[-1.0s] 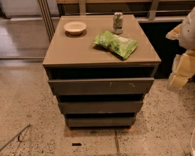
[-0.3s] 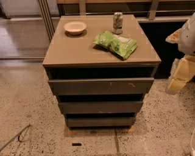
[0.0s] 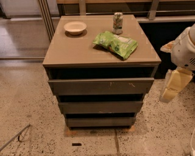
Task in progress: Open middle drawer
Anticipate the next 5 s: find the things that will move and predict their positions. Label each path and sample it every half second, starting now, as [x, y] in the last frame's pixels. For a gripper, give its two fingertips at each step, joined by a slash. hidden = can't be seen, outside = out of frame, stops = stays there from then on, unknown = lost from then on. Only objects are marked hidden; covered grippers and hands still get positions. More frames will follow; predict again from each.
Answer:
robot gripper: [161, 49]/[164, 101] [147, 66]/[148, 114] [139, 77]/[140, 122] [134, 85]/[134, 128] [129, 93]/[129, 132] [123, 99]/[124, 135] [117, 102]/[117, 134] [118, 104]/[119, 135] [119, 105]/[119, 136] [120, 103]/[119, 133] [119, 101]/[117, 130]

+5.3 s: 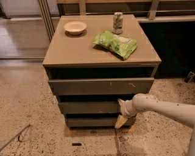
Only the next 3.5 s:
gray drawer: [101, 105] [101, 105] [101, 105] [101, 105] [101, 106] [101, 108] [101, 111] [101, 114]
robot gripper: [118, 99]/[116, 128] [115, 98]/[115, 125] [113, 97]/[113, 124] [112, 98]/[112, 125] [112, 100]/[113, 126] [113, 103]/[115, 130] [114, 107]/[118, 133] [115, 112]/[119, 138]

